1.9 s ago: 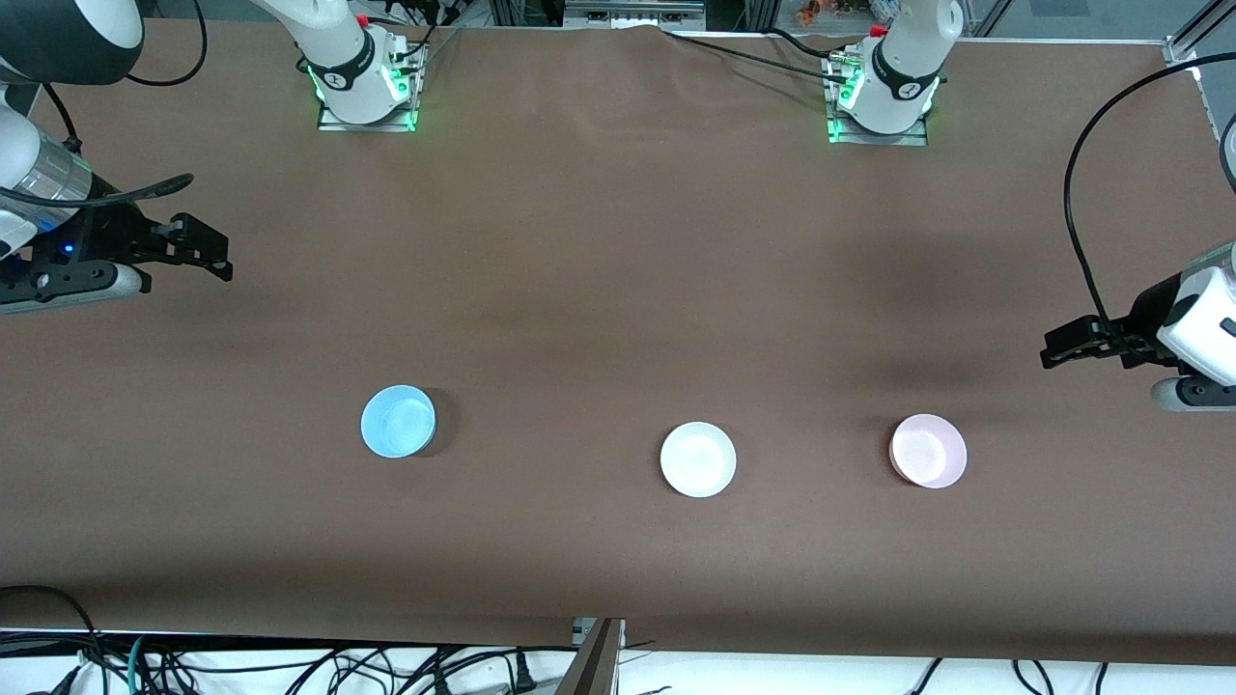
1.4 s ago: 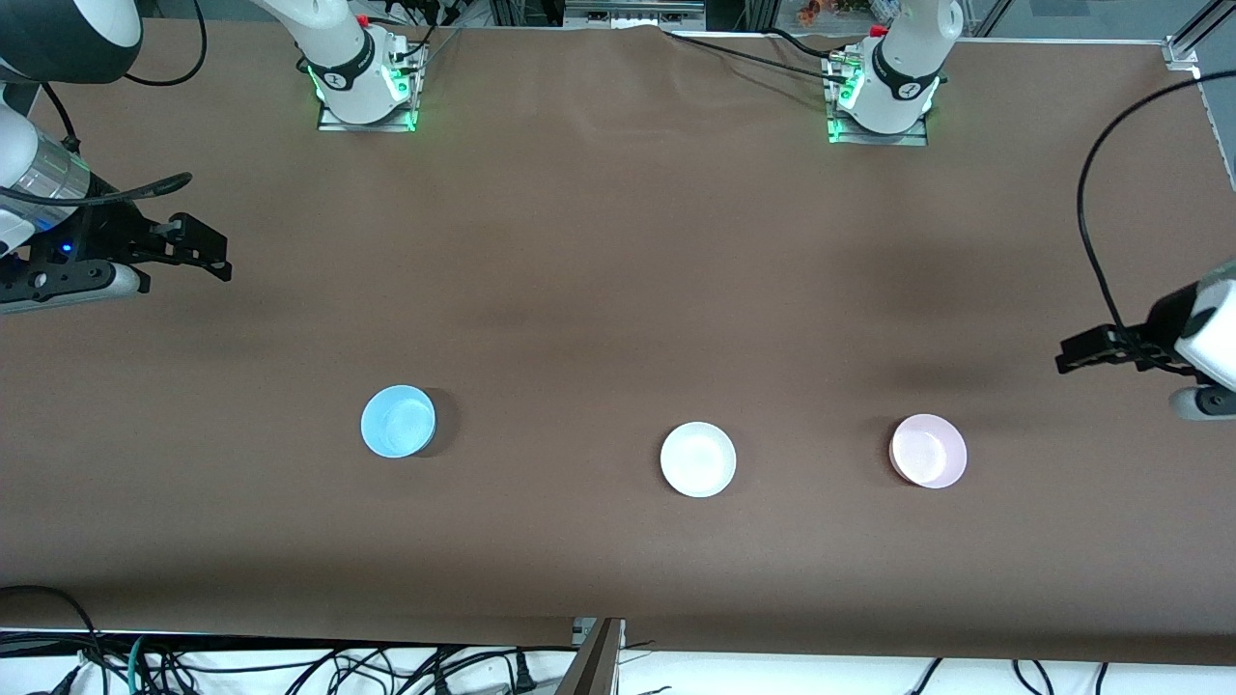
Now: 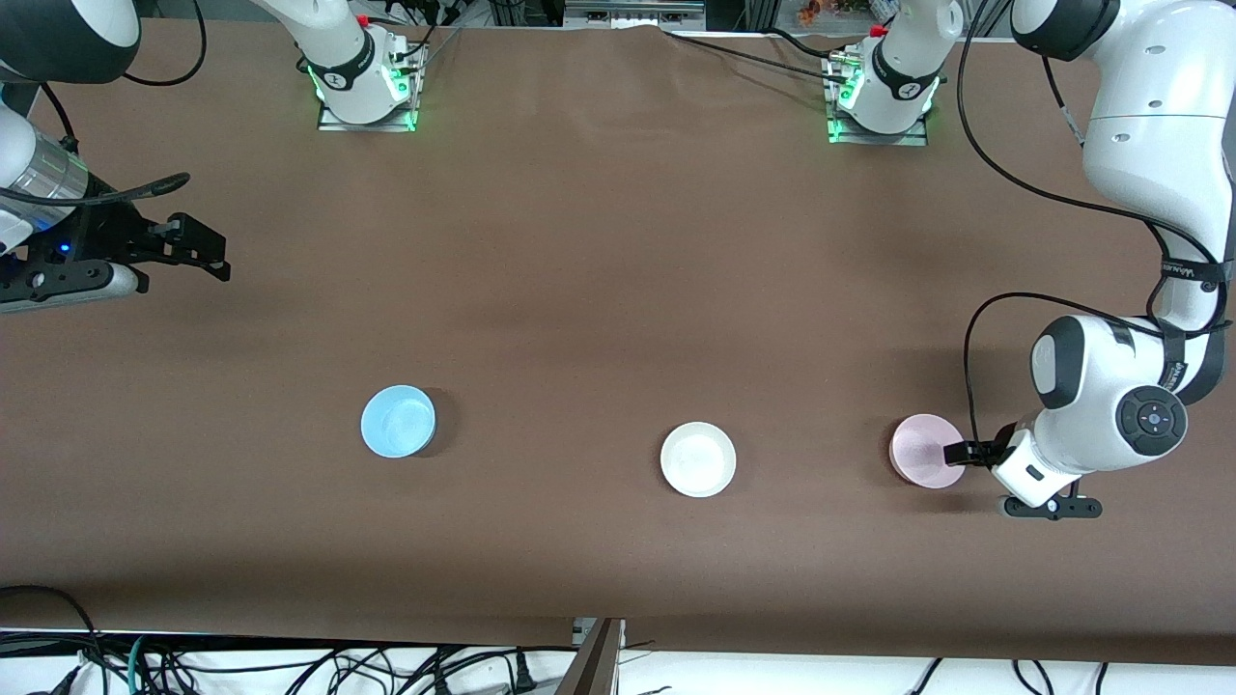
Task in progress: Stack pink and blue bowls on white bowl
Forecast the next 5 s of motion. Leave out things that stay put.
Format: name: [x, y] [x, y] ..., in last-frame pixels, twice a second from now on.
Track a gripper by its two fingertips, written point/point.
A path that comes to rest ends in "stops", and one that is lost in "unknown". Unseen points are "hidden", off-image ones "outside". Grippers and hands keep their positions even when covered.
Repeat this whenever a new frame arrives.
pink bowl: [929, 450] [929, 450] [929, 450] [929, 450] [933, 452] [937, 454] [936, 453] [925, 450] [845, 439] [765, 434] [723, 450]
robot's left gripper: [949, 460]/[1003, 460] [948, 461]/[1003, 461] [941, 458]/[991, 455] [947, 457]/[992, 453] [955, 457]/[972, 455] [950, 455]/[976, 452] [955, 453]/[970, 451] [959, 448]/[961, 447] [872, 430]/[873, 429] [771, 408]/[772, 407] [748, 429]/[750, 428]
robot's right gripper: [150, 287]/[224, 276] [156, 289]/[229, 279] [220, 350]/[286, 340] [306, 419]/[362, 409] [331, 427]/[378, 418] [341, 432]/[380, 426] [351, 432]/[379, 428] [355, 431]/[377, 428] [358, 431]/[375, 429] [368, 431]/[369, 431] [376, 432]/[377, 432]

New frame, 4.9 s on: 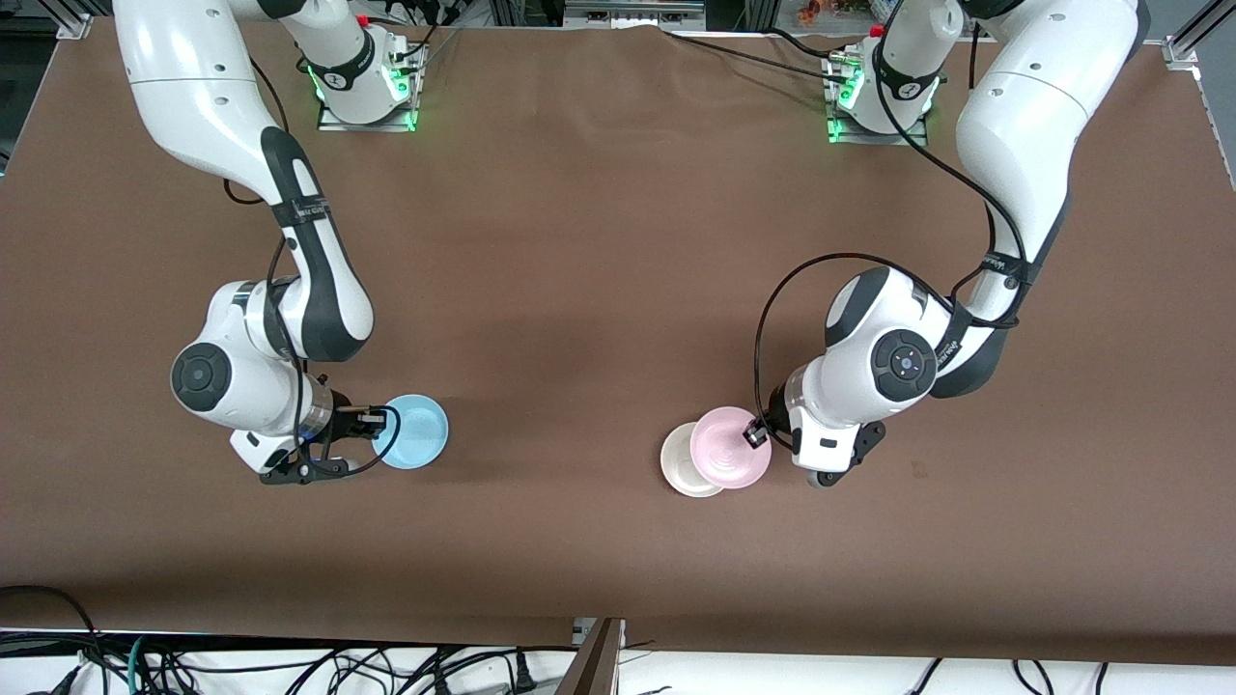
blue bowl: [411, 430] [449, 429] [459, 428] [469, 427] [497, 426] [540, 428] [588, 438] [641, 452] [686, 462] [705, 463] [706, 460]
pink bowl: [730, 448] [699, 456] [699, 456] [699, 457] [700, 458] [704, 461] stops
robot's left gripper: [751, 425]/[753, 424] [718, 432]/[719, 431] [722, 434]/[724, 433] [720, 434]/[722, 432] [721, 452]/[743, 431] [730, 461]/[752, 439] [744, 459]/[768, 432] [830, 425]/[868, 395] [1027, 380]/[1083, 378] [1049, 376]/[1107, 383] [1023, 326]/[1085, 335]
robot's right gripper: [372, 433]/[373, 433] [416, 424]/[417, 424] [434, 421]/[435, 421] [434, 421]/[435, 422] [455, 416]/[456, 417] [508, 415]/[509, 415] [537, 417]/[537, 418] [596, 432]/[596, 432] [674, 437]/[674, 437] stops

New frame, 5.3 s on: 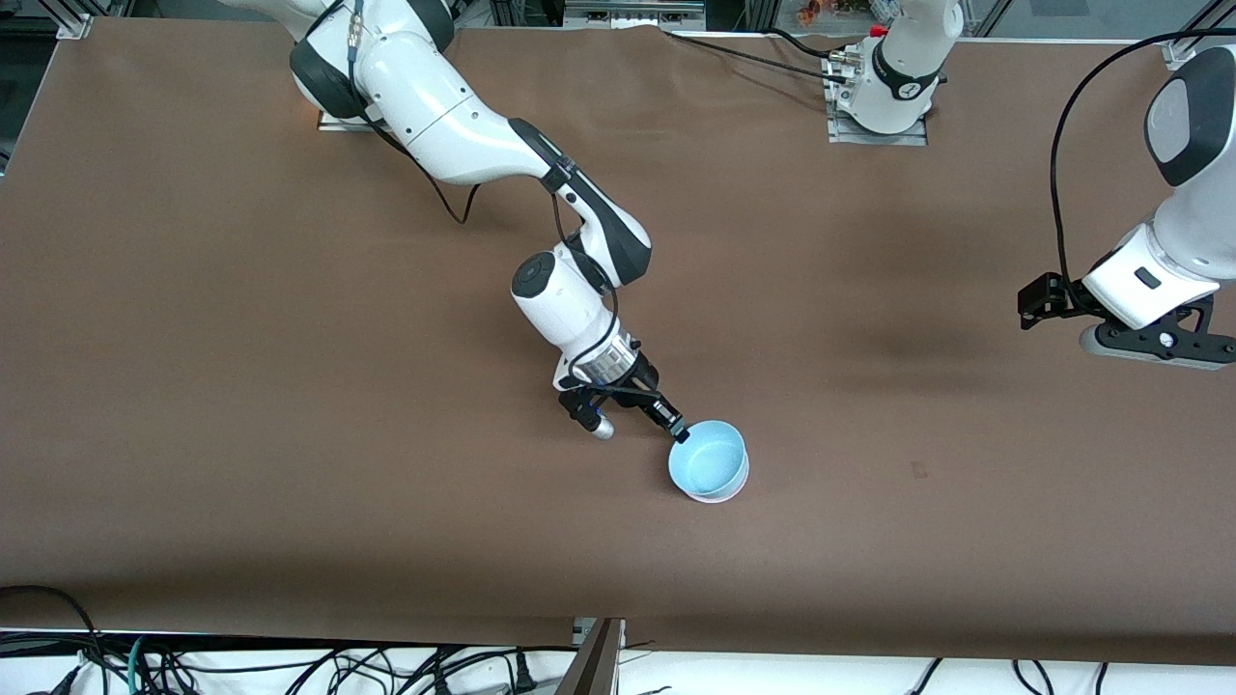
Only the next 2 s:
robot's right gripper: [684, 438]/[684, 438] [683, 438]/[683, 438] [679, 438]/[680, 438] [674, 434]/[684, 440] [646, 426]/[682, 450]

